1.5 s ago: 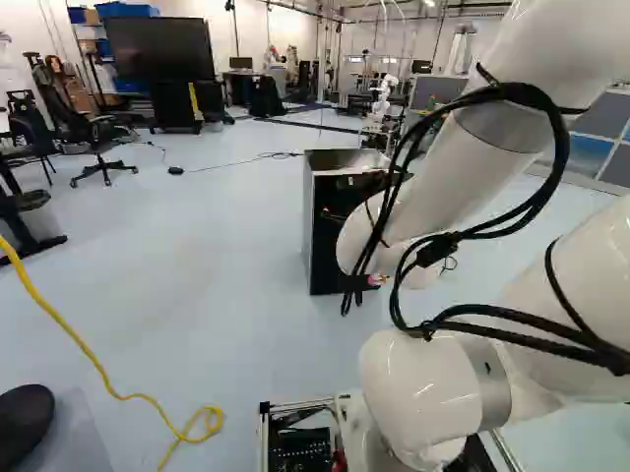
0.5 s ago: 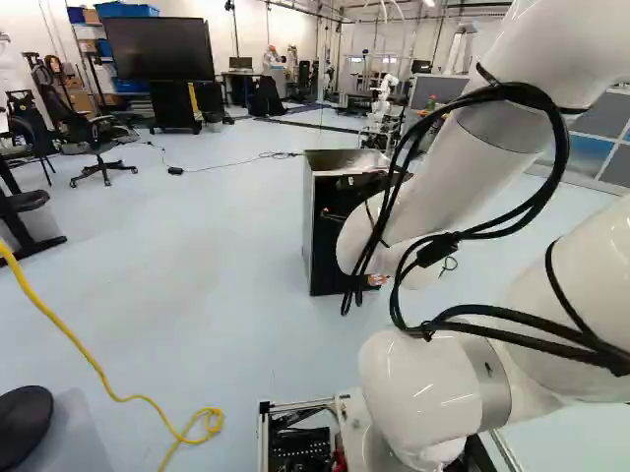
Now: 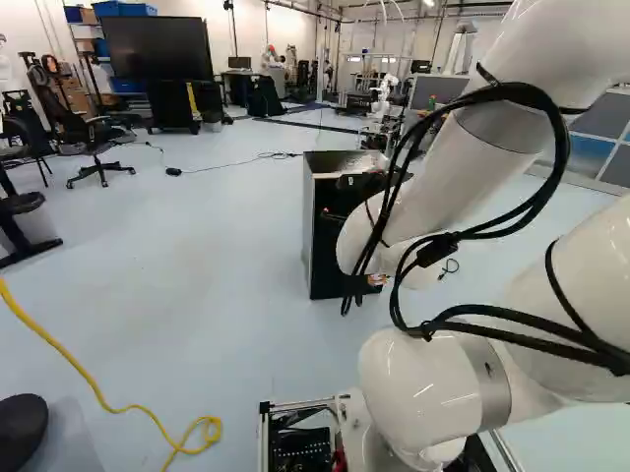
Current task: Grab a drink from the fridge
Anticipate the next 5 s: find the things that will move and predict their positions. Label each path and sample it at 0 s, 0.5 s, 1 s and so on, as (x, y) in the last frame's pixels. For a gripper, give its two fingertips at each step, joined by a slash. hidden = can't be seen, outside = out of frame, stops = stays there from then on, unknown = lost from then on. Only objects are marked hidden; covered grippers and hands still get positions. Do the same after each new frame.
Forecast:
black mini fridge door: (354, 237) (360, 241) (365, 245) (370, 249) (378, 251) stops
robot's right gripper: (326, 212)/(369, 210) (326, 212)/(369, 210) (326, 212)/(369, 210) (326, 212)/(369, 210) (324, 212)/(367, 210) (322, 211)/(364, 209) (323, 205)/(365, 209) (327, 207)/(369, 215) (322, 211)/(363, 221) (319, 202)/(358, 212) (318, 192)/(354, 204)

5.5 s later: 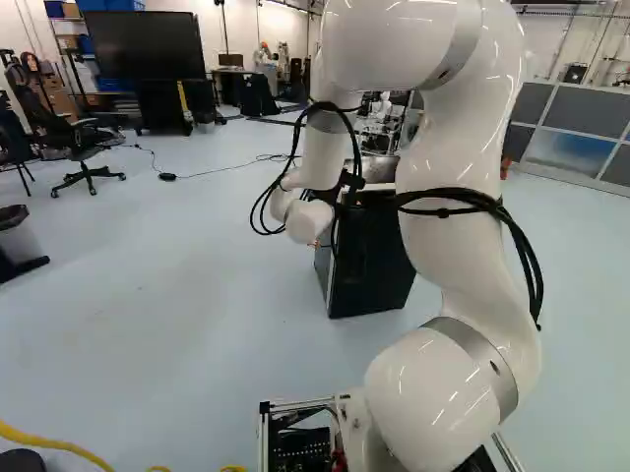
black mini fridge door: (379, 252) (379, 252) (379, 252) (379, 252) (379, 252) (379, 252) (379, 252) (383, 258) (391, 267) (395, 272) (399, 275)
robot's right gripper: (324, 190)/(357, 204) (333, 198)/(365, 213) (333, 197)/(365, 212) (336, 196)/(368, 211) (339, 196)/(371, 211) (342, 195)/(372, 211) (345, 196)/(376, 212) (349, 201)/(382, 217) (355, 209)/(391, 225) (366, 217)/(404, 235) (382, 225)/(423, 245)

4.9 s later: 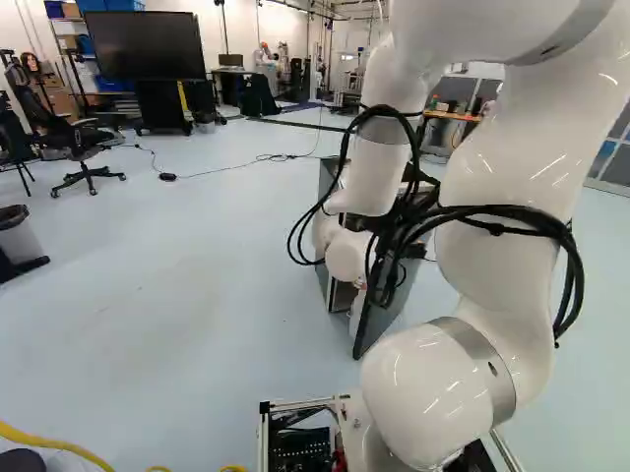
black mini fridge door: (397, 273) (407, 281) (417, 286) (426, 289) (431, 292) (443, 293) (453, 293) (460, 291) (468, 288) (476, 285) (480, 283)
robot's right gripper: (378, 224)/(418, 244) (399, 229)/(443, 252) (413, 235)/(460, 261) (422, 235)/(468, 262) (445, 238)/(490, 269) (470, 242)/(514, 278) (492, 244)/(533, 282) (509, 242)/(546, 281) (526, 240)/(559, 279) (542, 239)/(572, 278) (554, 238)/(582, 278)

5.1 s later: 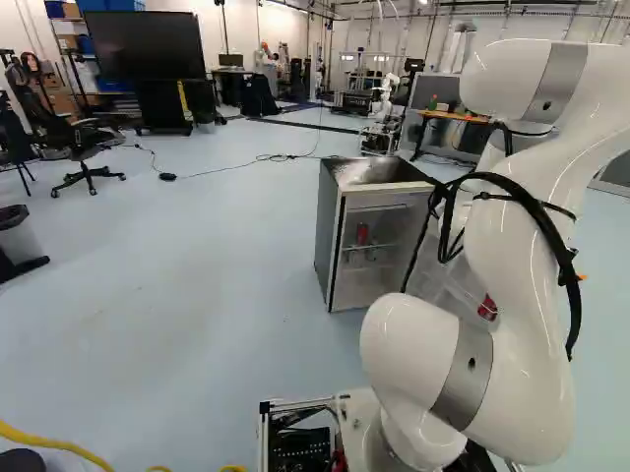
robot's right gripper: (554, 239)/(583, 279) (540, 236)/(578, 275) (509, 227)/(555, 259) (470, 217)/(518, 242) (433, 210)/(479, 226) (406, 214)/(447, 223) (383, 220)/(421, 224) (372, 227)/(407, 228) (368, 232)/(402, 233) (364, 235)/(396, 235) (362, 237)/(391, 236)

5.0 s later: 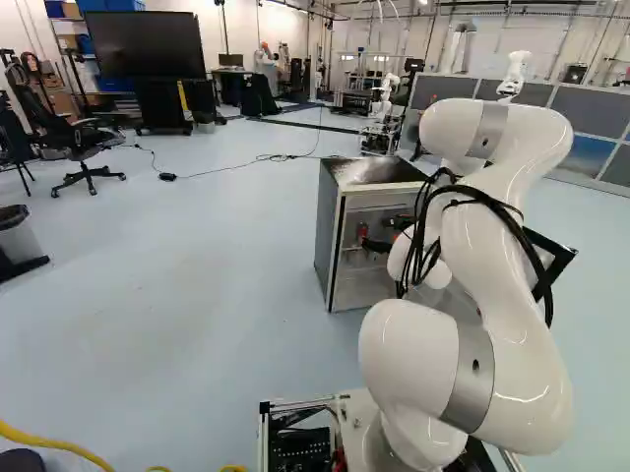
robot's right gripper: (362, 237)/(391, 236) (359, 239)/(387, 237) (357, 240)/(383, 238) (355, 238)/(381, 234) (354, 234)/(378, 230) (352, 232)/(376, 227) (350, 231)/(374, 226) (350, 231)/(373, 225) (356, 228)/(364, 226) (357, 224)/(366, 222) (359, 222)/(368, 220)

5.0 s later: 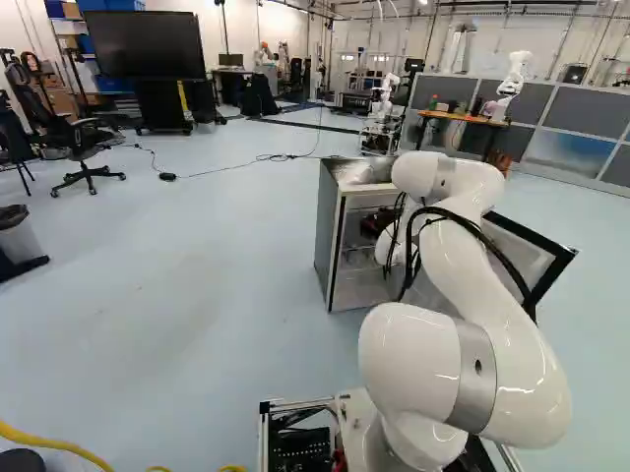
red soda can: (367, 227) (370, 227) (374, 227) (378, 226) (382, 224) (385, 219) (388, 211) (391, 204) (394, 194) (395, 183) (388, 178)
robot's right gripper: (359, 222)/(368, 220) (363, 222)/(372, 220) (366, 221)/(376, 220) (370, 221)/(381, 220) (374, 219)/(386, 219) (376, 212)/(388, 211) (378, 205)/(391, 203) (381, 197)/(393, 195) (384, 187)/(397, 186) (386, 176)/(399, 174) (379, 170)/(392, 168)

